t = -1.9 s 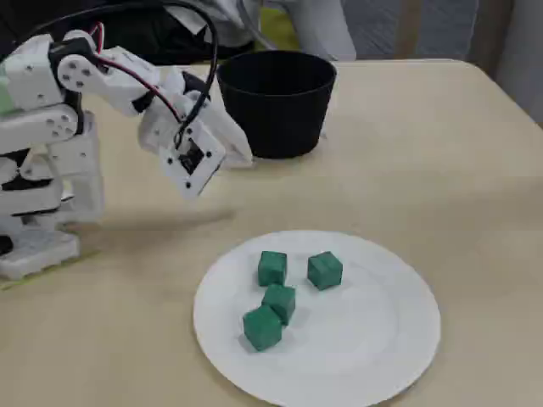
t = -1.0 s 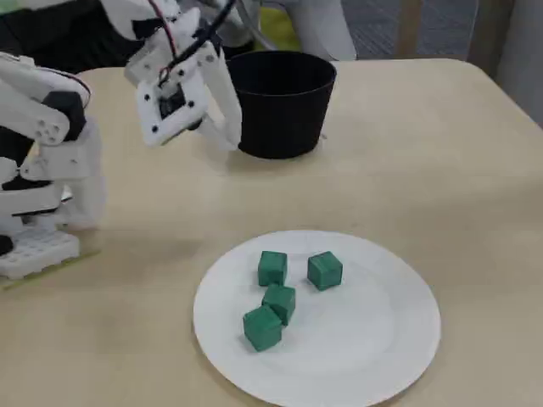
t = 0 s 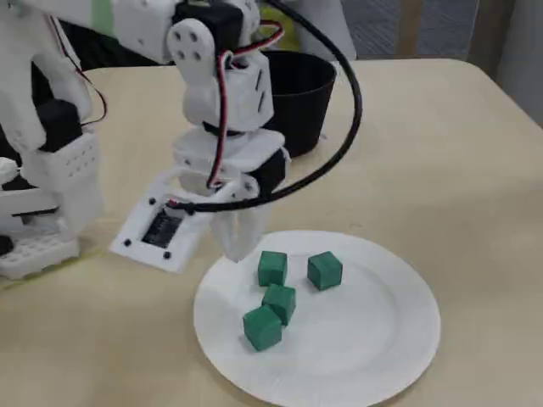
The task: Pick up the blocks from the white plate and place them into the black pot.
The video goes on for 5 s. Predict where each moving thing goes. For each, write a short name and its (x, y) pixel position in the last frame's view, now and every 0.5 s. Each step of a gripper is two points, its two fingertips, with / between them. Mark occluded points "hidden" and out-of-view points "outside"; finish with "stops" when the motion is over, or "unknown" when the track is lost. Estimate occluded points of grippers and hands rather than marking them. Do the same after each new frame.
green block: (278, 304) (278, 304) (278, 304) (277, 304) (343, 186) (349, 58) (296, 17) (287, 42) hidden hidden hidden
gripper: (235, 262)/(235, 262) (246, 275)/(295, 287) (246, 291)/(314, 312) (257, 307)/(297, 319) (328, 266)/(349, 264) (358, 47)/(373, 32) (276, 28)/(286, 16) (294, 49)/(304, 39) (276, 68)/(314, 40) (333, 77)/(333, 77) (266, 190)/(266, 190)

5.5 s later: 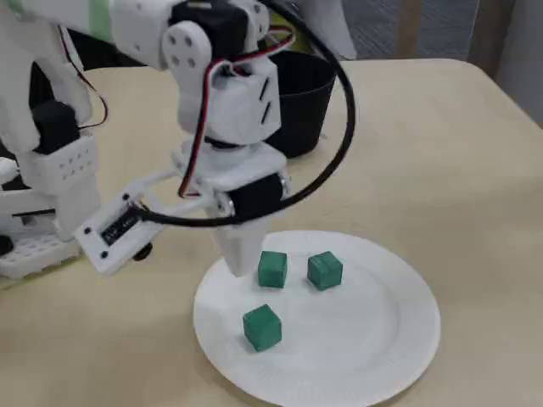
green block: (262, 327) (262, 327) (262, 327) (265, 329) (384, 155) hidden hidden hidden hidden hidden hidden
gripper: (234, 274)/(234, 274) (239, 299)/(271, 331) (240, 308)/(274, 343) (257, 330)/(270, 343) (398, 212)/(416, 206) outside (290, 50)/(299, 37) (287, 58)/(306, 30) (304, 73)/(304, 73) (277, 177)/(277, 177) (272, 233)/(272, 233)

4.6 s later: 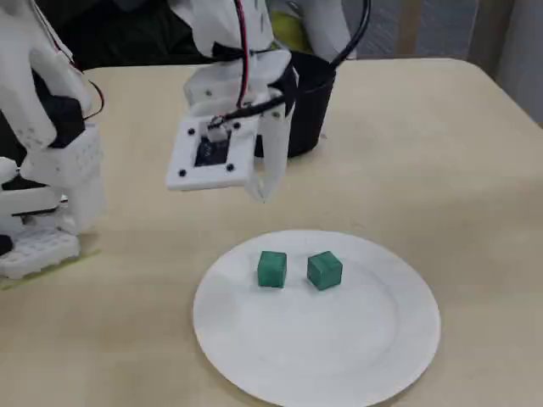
green block: (325, 270) (325, 270) (325, 270) (325, 270) (325, 270) (323, 275) (384, 138) hidden hidden hidden hidden
gripper: (267, 198)/(267, 198) (274, 237)/(274, 237) (286, 255)/(316, 250) (307, 269)/(359, 259) (296, 270)/(347, 261) (302, 281)/(321, 278) (419, 184)/(441, 173) outside (270, 41)/(278, 27) (275, 51)/(295, 17) (297, 62)/(297, 62)

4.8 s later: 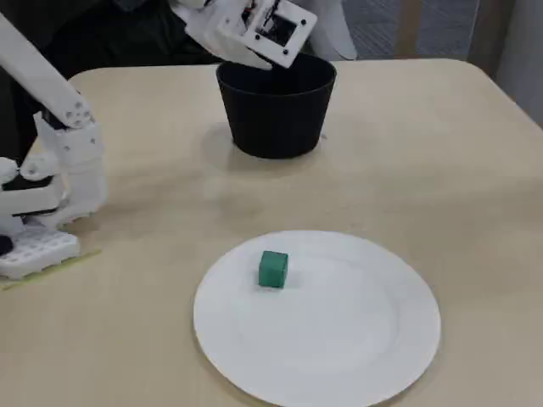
green block: (273, 269) (273, 269) (273, 269) (273, 269) (273, 269) (273, 269) (273, 269) (282, 271) (348, 196) (350, 67) hidden
gripper: (276, 63)/(282, 53) (285, 155)/(285, 155) (246, 212)/(246, 212) (233, 235)/(288, 239) (249, 241)/(327, 247) (258, 248)/(326, 264) (257, 263)/(313, 278) (271, 280)/(305, 288) (336, 250)/(355, 249) (370, 42)/(384, 26) (279, 4)/outside

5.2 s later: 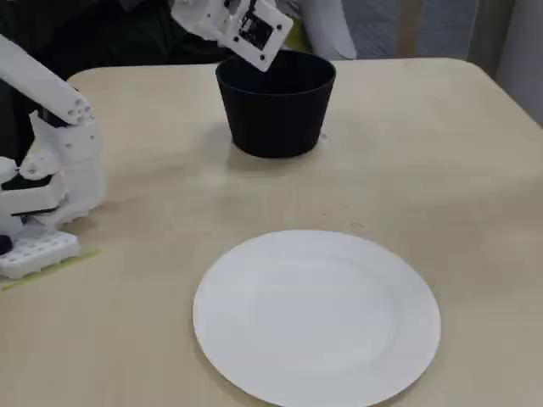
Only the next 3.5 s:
gripper: (267, 30)/(275, 16) (275, 44)/(292, 14) (305, 57)/(305, 57) (265, 134)/(265, 134) (247, 182)/(247, 182) stops

